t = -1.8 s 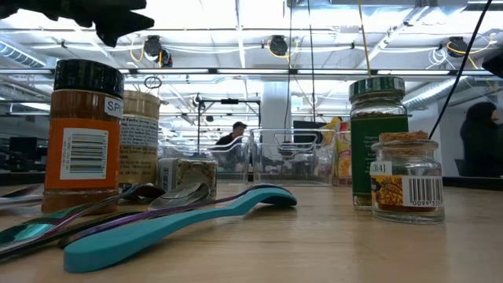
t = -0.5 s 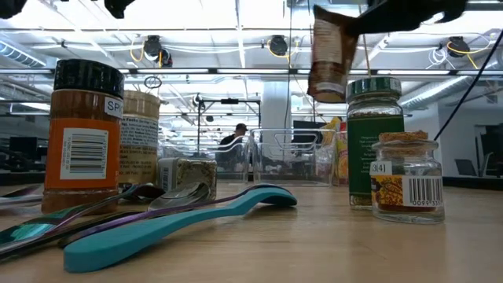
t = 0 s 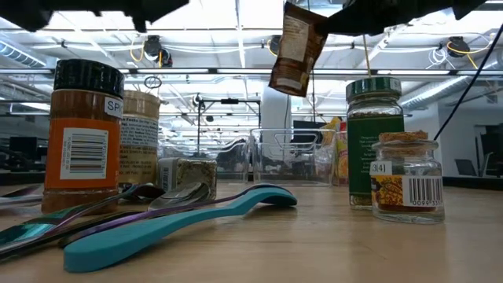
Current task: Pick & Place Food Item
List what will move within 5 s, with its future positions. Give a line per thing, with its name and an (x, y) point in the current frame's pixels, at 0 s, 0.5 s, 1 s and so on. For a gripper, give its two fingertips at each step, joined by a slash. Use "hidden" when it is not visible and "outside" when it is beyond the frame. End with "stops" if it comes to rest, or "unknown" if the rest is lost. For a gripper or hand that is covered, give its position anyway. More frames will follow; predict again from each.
brown food pouch: (297, 50) (281, 53) (279, 55) (273, 52) (267, 53) (250, 55) (198, 107) (177, 144) (171, 157) stops
robot's left gripper: outside (260, 28)/(268, 20) (264, 26)/(273, 17) (267, 24)/(275, 13) (269, 22)/(271, 18) (247, 29)/(247, 29) (193, 82)/(193, 82) (177, 125)/(177, 125) (172, 136)/(173, 136) (169, 133)/(175, 135) (166, 129)/(179, 133)
robot's right gripper: (315, 28)/(315, 28) (298, 35)/(298, 35) (296, 30)/(296, 30) (287, 33)/(287, 33) (287, 32)/(287, 32) (298, 39)/(299, 40) (308, 31)/(310, 35) (303, 32)/(306, 35) stops

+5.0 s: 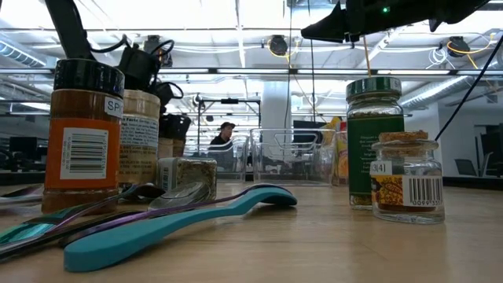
robot's left gripper: (166, 129)/(179, 133) (167, 117)/(182, 122) (176, 78)/(191, 78) (156, 47)/(159, 27) (31, 67)/(46, 49) outside outside outside outside outside outside

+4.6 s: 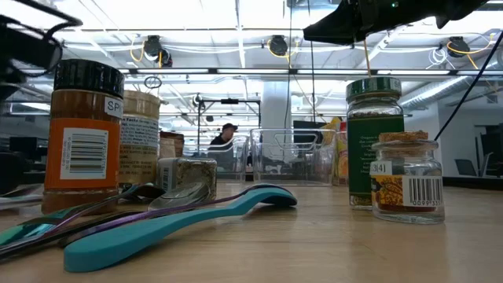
purple-label spice bottle: hidden hidden hidden (69, 101) (191, 10) (253, 2) (260, 6) (258, 21) (255, 29) (255, 31) (250, 35)
robot's left gripper: outside outside outside (79, 104)/(78, 104) outside outside outside outside (256, 32)/(262, 20) (254, 25)/(258, 11) (255, 22)/(258, 11)
robot's right gripper: (305, 33)/(306, 37) (305, 33)/(306, 37) (305, 33)/(306, 37) (305, 32)/(306, 37) (282, 25)/(280, 35) (261, 5)/(258, 24) (258, 15)/(257, 24) (256, 40)/(256, 47) (254, 50)/(254, 56) stops

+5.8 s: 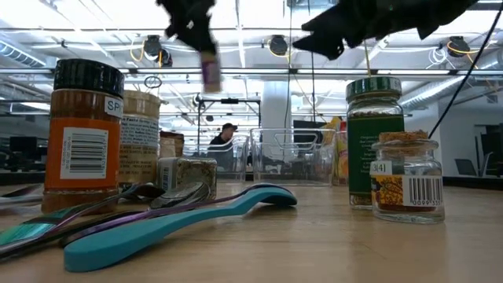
purple-label spice bottle: (210, 68) (178, 131) (163, 155) stops
robot's left gripper: (202, 59)/(210, 56) (171, 121)/(181, 119) (158, 141)/(169, 139) (154, 140)/(173, 139) (168, 115)/(187, 108) (162, 65)/(172, 47) (158, 78)/(160, 53) stops
robot's right gripper: (302, 27)/(295, 44) (304, 23)/(298, 40) (304, 23)/(298, 40) (304, 22)/(298, 39) (304, 23)/(298, 40) (306, 29)/(300, 45) (306, 18)/(295, 38) (406, 81)/(373, 103) (445, 123)/(408, 146) outside/(440, 101) outside/(456, 64)

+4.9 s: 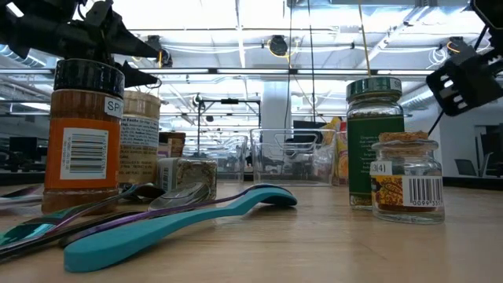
green-label spice jar: (376, 143) (376, 143) (376, 143) (376, 143) (358, 146) (348, 145) (346, 142) (343, 139) (347, 95) (340, 26) (320, 12)
corked glass saffron jar: (406, 178) (406, 178) (406, 178) (406, 178) (392, 178) (384, 178) stops
robot's right gripper: outside/(465, 58) (493, 41)/(429, 85) (483, 122)/(431, 150) (454, 201)/(405, 203) (381, 201)/(362, 194) (353, 194)/(344, 191) (345, 187)/(335, 184) (342, 182)/(335, 180) (348, 128)/(337, 135) (336, 27)/(327, 46) (313, 12)/(309, 31)

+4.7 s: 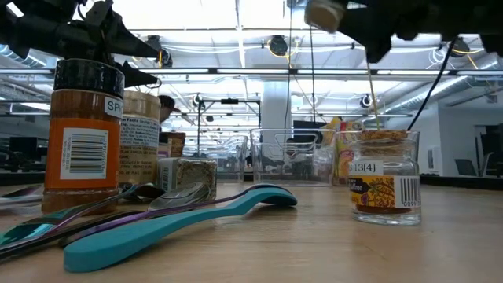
green-label spice jar: (328, 0) (315, 20) (293, 40) (295, 46) (297, 53) (287, 57) (257, 59) (227, 61) (215, 94) (203, 127) (191, 160)
robot's left gripper: (158, 79)/(159, 54) (160, 75)/(160, 49) (178, 42)/(170, 3) (240, 14)/outside (297, 31)/outside (298, 44)/(305, 16) (280, 18)/outside (224, 52)/(232, 44) (198, 108)/(208, 103) (191, 134)/(203, 133) (188, 143)/(201, 142)
robot's right gripper: outside/(320, 18) (308, 39)/(306, 55) (292, 61)/(290, 75) (300, 78)/(296, 89) (301, 80)/(297, 90) (300, 78)/(296, 88) (300, 66)/(294, 83) (317, 51)/(304, 76) (315, 51)/(304, 76) (313, 49)/(302, 74) (311, 51)/(301, 75)

